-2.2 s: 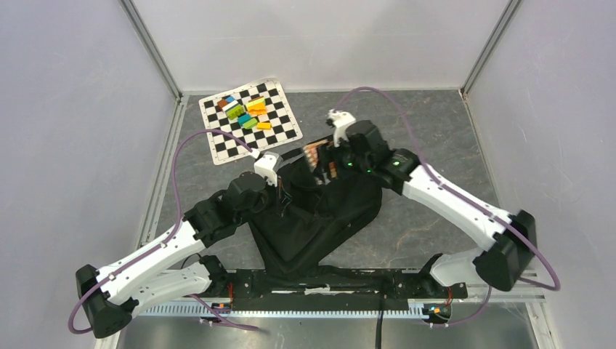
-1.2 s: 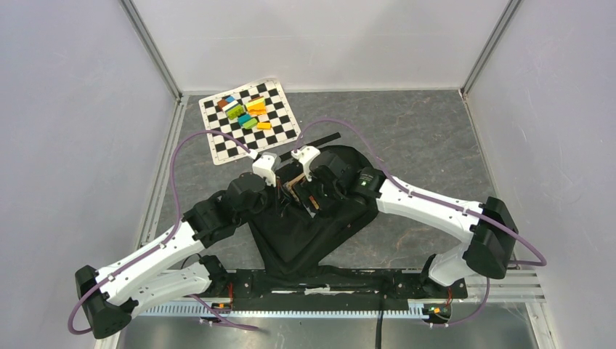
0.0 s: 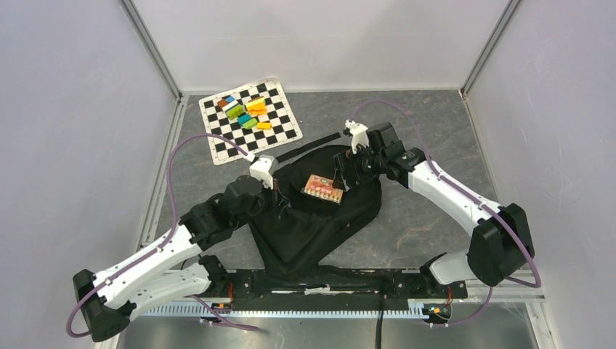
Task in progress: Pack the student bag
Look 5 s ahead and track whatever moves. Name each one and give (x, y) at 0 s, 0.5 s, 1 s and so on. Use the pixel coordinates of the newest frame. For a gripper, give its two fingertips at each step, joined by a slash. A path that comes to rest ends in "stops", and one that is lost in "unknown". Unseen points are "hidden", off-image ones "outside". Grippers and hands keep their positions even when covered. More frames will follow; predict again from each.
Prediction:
small orange spiral notebook: (323, 189) (323, 191) (322, 196) (319, 198) (317, 198) (316, 199) (312, 199) (305, 199) (298, 199) (297, 203) (295, 208)
robot's left gripper: (287, 199)/(287, 199) (282, 192)/(293, 195) (280, 190)/(296, 193) (277, 189)/(294, 192) (275, 189)/(293, 192) (271, 190)/(294, 194) (261, 197)/(288, 196) (270, 196)/(286, 196) (280, 198)/(280, 198) stops
robot's right gripper: (334, 185)/(353, 174) (330, 189)/(346, 181) (332, 194)/(340, 191) (330, 194)/(344, 184) (323, 213)/(335, 190) (323, 216)/(333, 191) (336, 194)/(336, 193) (326, 177)/(326, 177) (308, 205)/(308, 205) (311, 214)/(311, 214) (305, 222)/(305, 222)

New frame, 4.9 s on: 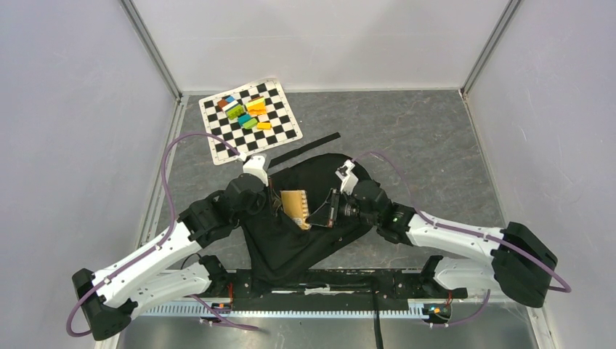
robot's left gripper: (280, 200)/(280, 200) (284, 201)/(284, 201) (280, 199)/(280, 199) (281, 199)/(281, 199) (282, 200)/(282, 200) (278, 199)/(278, 199) (280, 200)/(280, 200) (280, 200)/(280, 200) (288, 204)/(288, 204) (287, 209)/(303, 219) (292, 233)/(302, 241)
robot's right gripper: (307, 221)/(307, 221) (293, 219)/(293, 219) (290, 205)/(305, 199) (293, 206)/(293, 206) (291, 216)/(291, 215) (297, 217)/(299, 216) (299, 192)/(315, 177) (299, 210)/(309, 194) (312, 192)/(312, 192) (316, 193)/(337, 181) (326, 203)/(347, 191)

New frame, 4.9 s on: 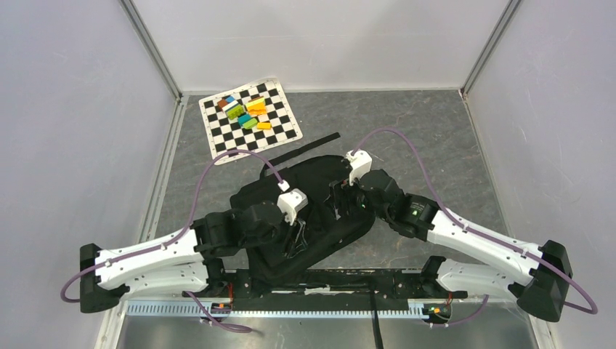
robot's left gripper: (295, 235)/(306, 244) (295, 233)/(306, 241) (302, 229)/(302, 229) (302, 222)/(302, 222) (299, 214)/(299, 214) (294, 206)/(294, 206) (297, 199)/(297, 199) (294, 220)/(300, 224) (296, 226)/(306, 233) (302, 231)/(307, 233) (305, 229)/(305, 229)
robot's right gripper: (326, 201)/(347, 190) (328, 205)/(349, 194) (325, 217)/(342, 201) (306, 240)/(319, 217) (314, 226)/(314, 226) (314, 226)/(314, 226) (310, 234)/(328, 216) (311, 228)/(332, 212) (316, 227)/(337, 213) (316, 228)/(337, 213) (311, 235)/(331, 218)

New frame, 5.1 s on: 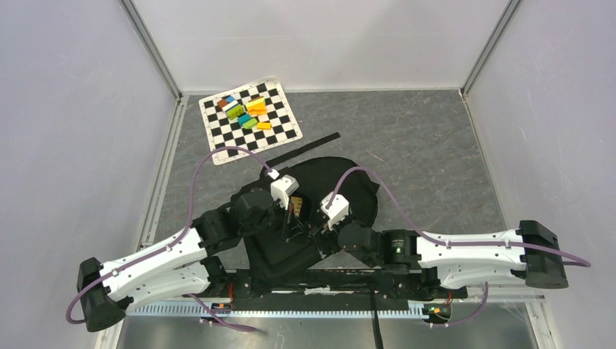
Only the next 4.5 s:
black backpack: (305, 218) (305, 218) (305, 218) (306, 218) (303, 218) (301, 218) (304, 210) (307, 205) stops
robot's left gripper: (304, 228)/(304, 228) (299, 220)/(299, 220) (297, 209)/(297, 209) (286, 197)/(286, 197) (274, 183)/(274, 183) (274, 181)/(274, 181) (282, 165)/(282, 165) (280, 143)/(305, 145) (227, 140)/(255, 136) (177, 172)/(208, 162)
robot's right gripper: (309, 236)/(328, 218) (309, 229)/(313, 225) (314, 227)/(314, 227) (318, 233)/(318, 233) (321, 233)/(321, 233) (322, 233)/(322, 233) (315, 215)/(315, 215) (305, 205)/(327, 187) (385, 155)/(415, 151) (424, 163)/(457, 165)

